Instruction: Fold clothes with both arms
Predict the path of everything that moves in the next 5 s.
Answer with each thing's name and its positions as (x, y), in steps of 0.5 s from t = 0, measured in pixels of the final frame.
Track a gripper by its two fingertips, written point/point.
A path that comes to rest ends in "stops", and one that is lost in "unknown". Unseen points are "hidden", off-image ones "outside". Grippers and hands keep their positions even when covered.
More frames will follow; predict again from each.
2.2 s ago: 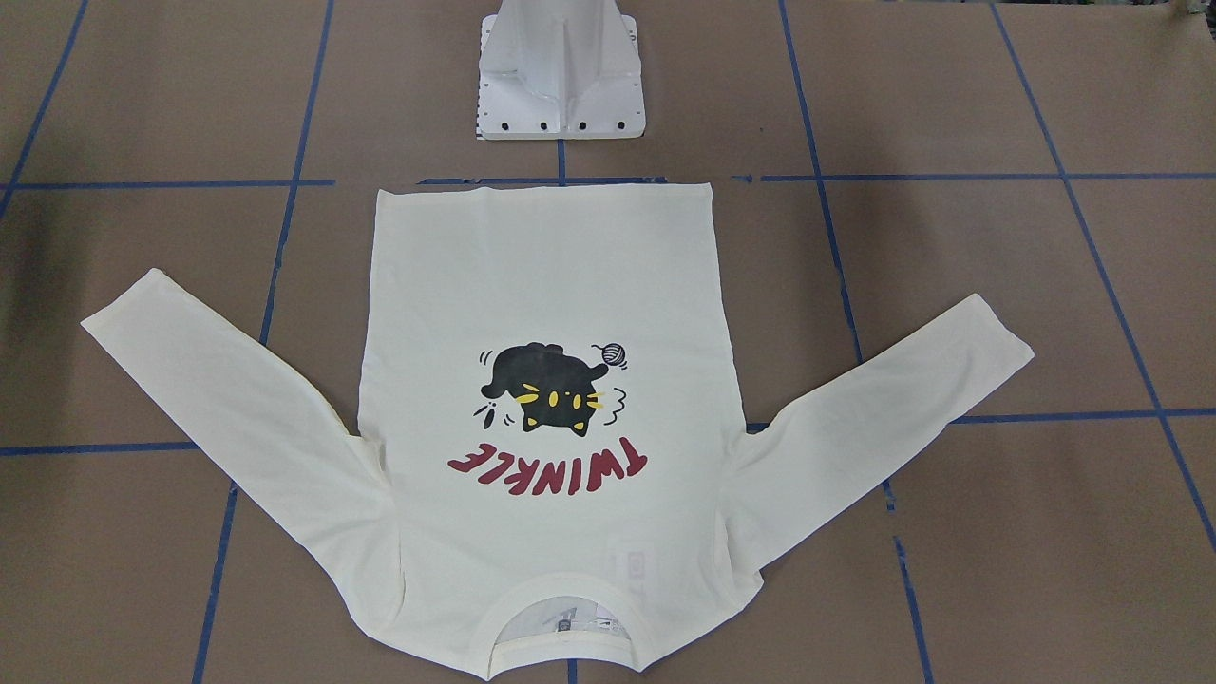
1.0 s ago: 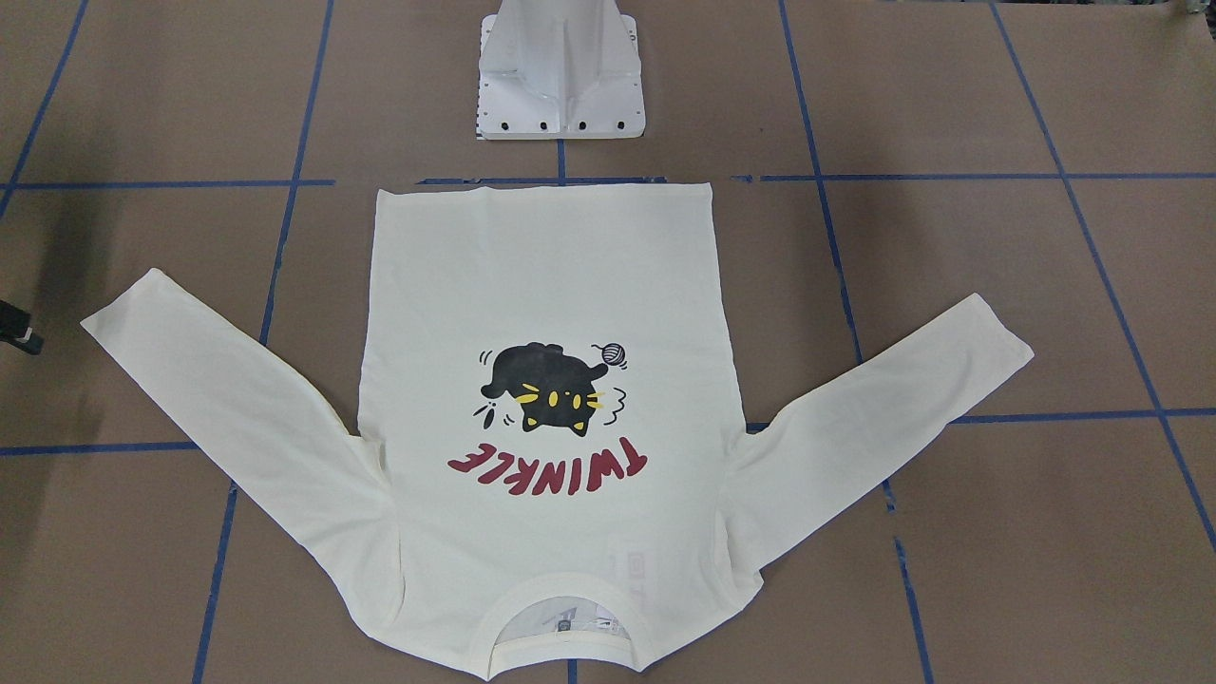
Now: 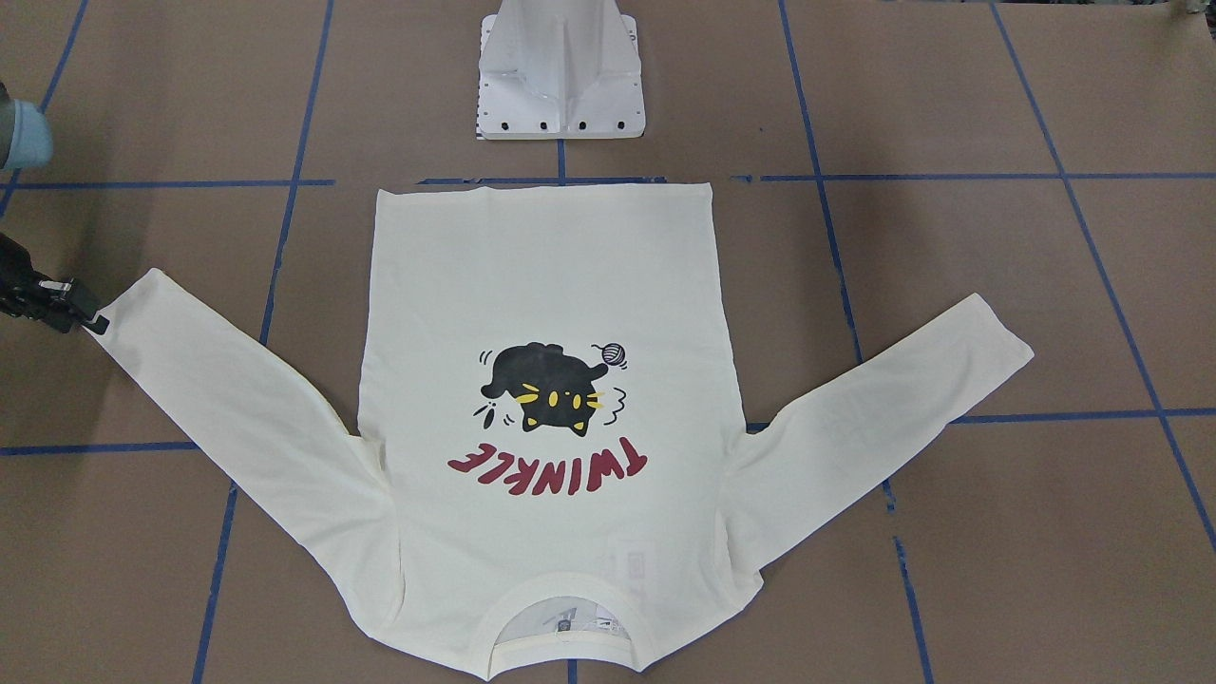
cream long-sleeved shirt: (553, 429) (553, 429) (553, 429) (553, 429) (553, 429) (557, 430) (561, 432) (568, 433) (575, 435) (581, 437) (585, 435)
robot's right gripper: (105, 330)/(70, 328) (106, 329)/(72, 327) (109, 328)/(76, 326) (108, 328)/(77, 326) (94, 328)/(92, 328) (119, 326)/(119, 326) (224, 355)/(224, 355) (382, 397)/(381, 397) (517, 405)/(517, 405) (606, 389)/(605, 389) (672, 386)/(671, 386)

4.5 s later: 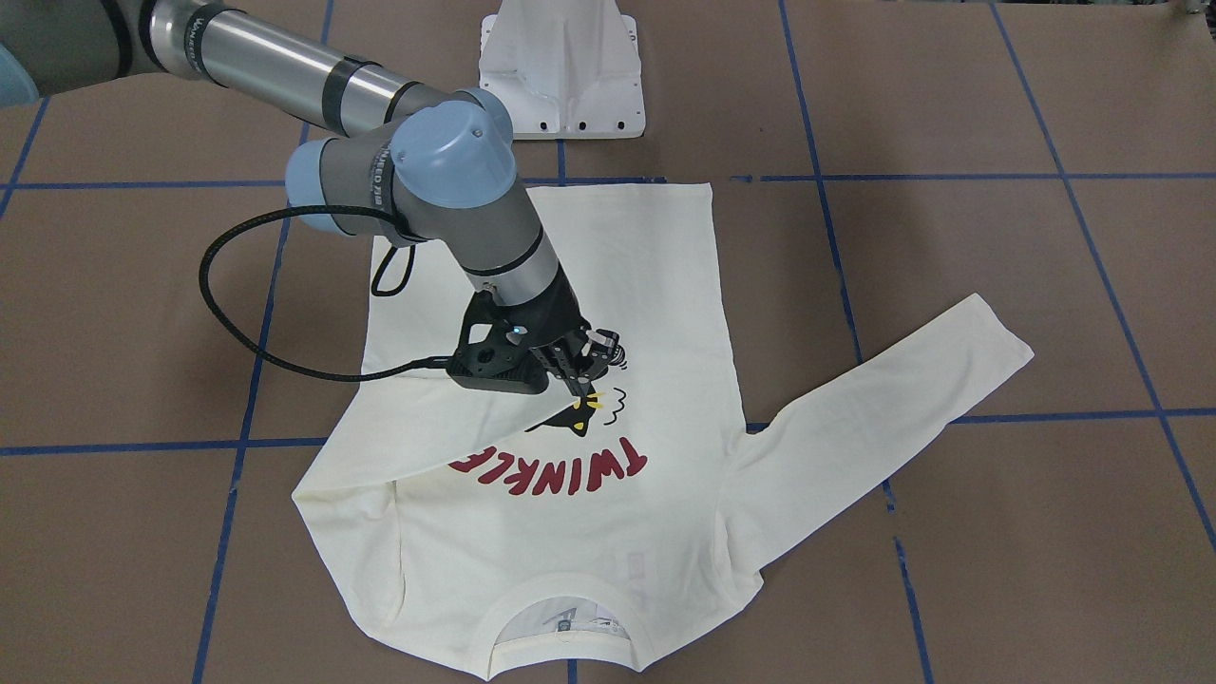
robot's left gripper: outside outside outside outside outside outside/(1172, 246) (1150, 327)/(1088, 316) (1082, 344)/(1030, 334) (1045, 350)/(1000, 340) (1029, 354)/(1003, 348) (1008, 350)/(1007, 350)
robot's right gripper: (603, 389)/(603, 389) (670, 386)/(669, 386) (703, 384)/(703, 384) (724, 390)/(724, 390) (747, 396)/(739, 396) (748, 425)/(693, 420) (519, 497)/(450, 478) (357, 504)/(290, 490) (338, 504)/(271, 490) stops

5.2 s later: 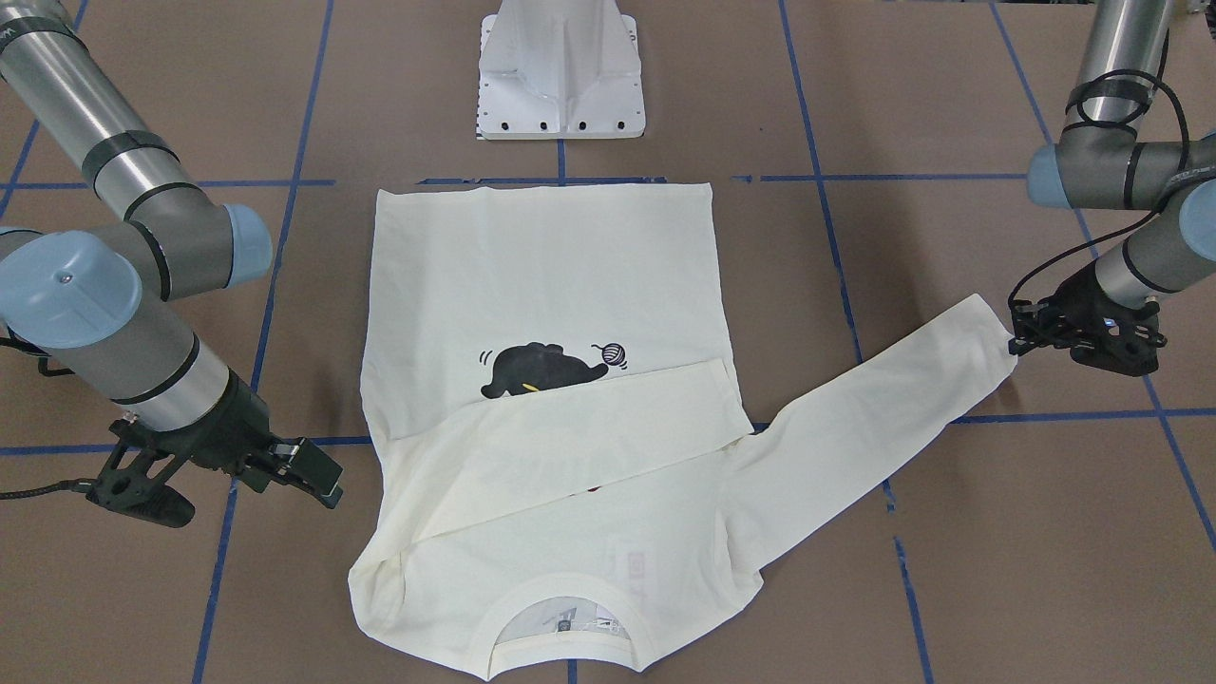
cream long-sleeved shirt: (591, 433) (579, 437) (571, 436) (563, 435) (555, 433) stops
robot's left gripper: (987, 350)/(986, 350) (874, 385)/(873, 384) (648, 397)/(647, 397) (441, 398)/(440, 398) (386, 402)/(382, 401) (390, 395)/(335, 383) (548, 442)/(493, 430) (671, 476)/(620, 462) (700, 470)/(651, 457) (705, 466)/(657, 453) (706, 459)/(657, 446)
robot's right gripper: (325, 491)/(260, 478) (240, 457)/(172, 452) (153, 442)/(81, 443) (139, 428)/(69, 432) (138, 422)/(68, 427) (169, 417)/(101, 422) (335, 347)/(279, 345) (432, 234)/(383, 222) (412, 206)/(371, 190) (403, 207)/(370, 193) (391, 200)/(389, 199)

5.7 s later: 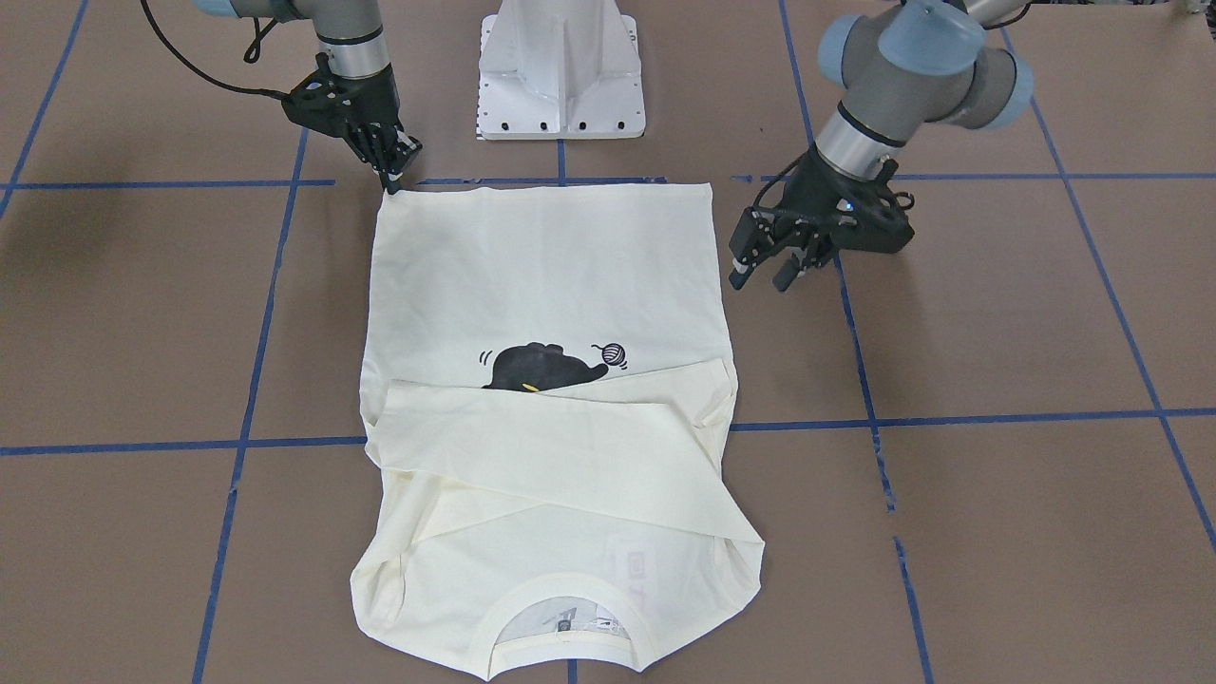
cream long-sleeved shirt: (553, 433) (553, 433) (553, 433) (553, 433) (553, 431) (552, 400) (551, 369) (553, 377) (556, 415) (559, 452) (562, 455)
robot's left gripper: (774, 265)/(735, 265) (743, 192)/(710, 199) (711, 189)/(683, 195) (706, 191)/(685, 196) (690, 189)/(690, 189) (687, 147)/(686, 147) (683, 97)/(682, 97) (679, 228)/(678, 228) (745, 412)/(744, 412) (774, 485)/(774, 485) (769, 508)/(768, 508)
robot's right gripper: (395, 195)/(394, 195) (397, 195)/(396, 194) (397, 195)/(396, 194) (398, 194)/(397, 194) (398, 194)/(397, 194) (397, 168)/(396, 167) (378, 103)/(377, 103) (381, 216)/(380, 216) (348, 406)/(347, 405) (337, 513)/(336, 513) (359, 544)/(358, 543)

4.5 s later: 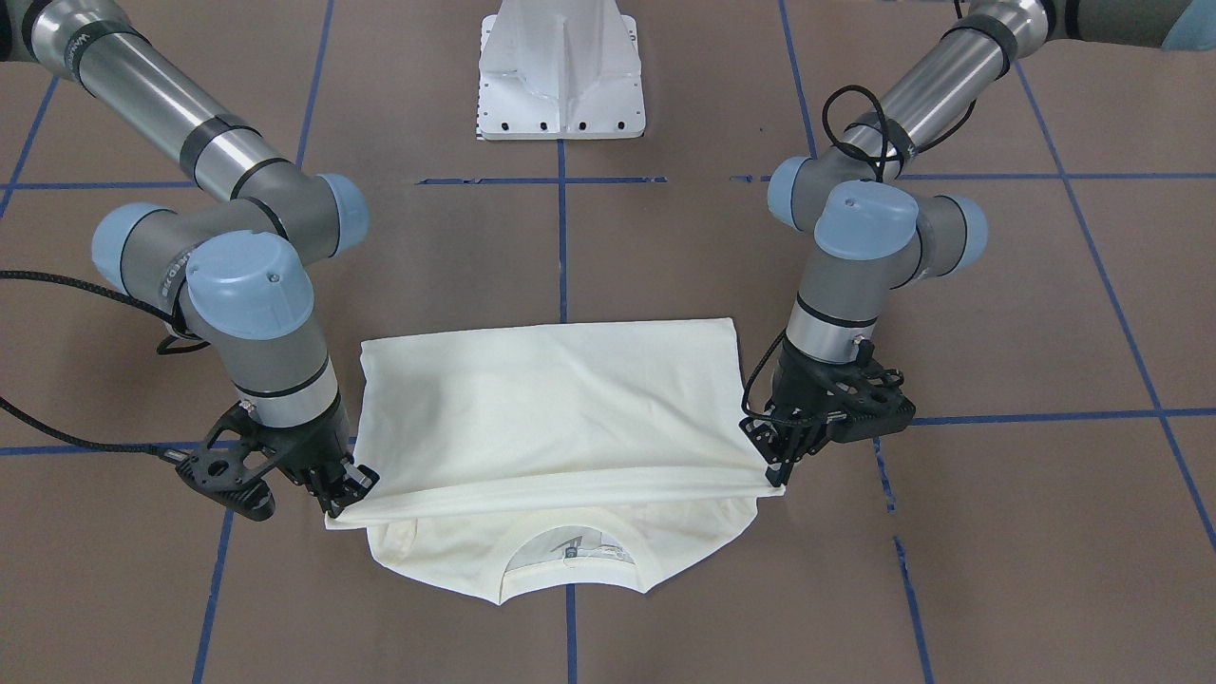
robot's left gripper: (775, 483)/(774, 483) (769, 508)/(768, 508) (777, 512)/(776, 512) (783, 505)/(782, 505) (790, 496)/(789, 496) (801, 495)/(782, 496) (801, 492)/(775, 493) (802, 490)/(776, 492) stops
robot's right gripper: (337, 512)/(335, 511) (358, 544)/(357, 543) (365, 545)/(363, 545) (374, 546)/(372, 545) (378, 538)/(377, 537) (387, 540)/(368, 531) (412, 479)/(362, 458) (406, 377)/(359, 358) (394, 383)/(356, 367) (382, 388)/(366, 381) (385, 386)/(385, 386)

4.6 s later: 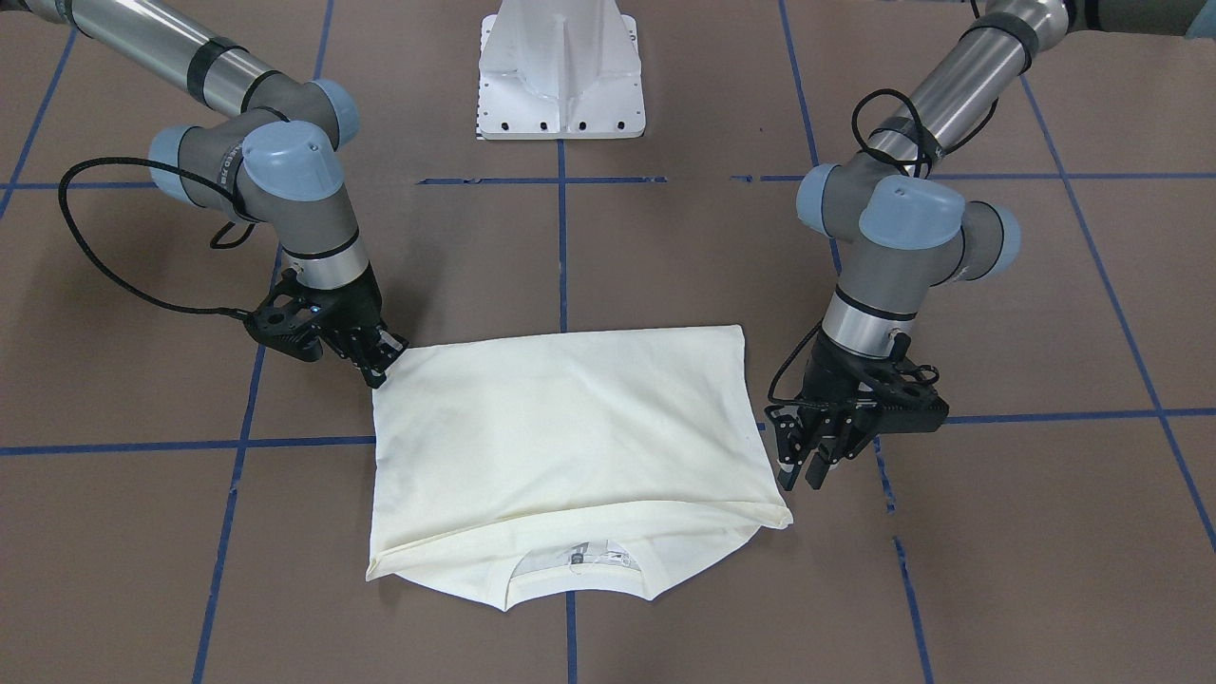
cream long-sleeved shirt: (566, 458) (566, 458) (565, 457) (554, 440) (502, 361) (484, 310) (467, 264) stops
robot's left gripper: (810, 487)/(784, 488) (810, 487)/(785, 488) (811, 487)/(785, 488) (811, 486)/(784, 488) (807, 484)/(779, 485) (774, 436)/(744, 434) (716, 354)/(685, 352) (679, 312)/(649, 314) (667, 299)/(637, 304) (661, 291)/(633, 297) (653, 293)/(636, 296)
robot's right gripper: (379, 386)/(375, 385) (388, 385)/(388, 385) (387, 377)/(387, 377) (363, 303)/(363, 303) (380, 181)/(380, 181) (412, 105)/(412, 105) (430, 97)/(405, 97) (424, 123)/(372, 121) (409, 156)/(359, 152) stops

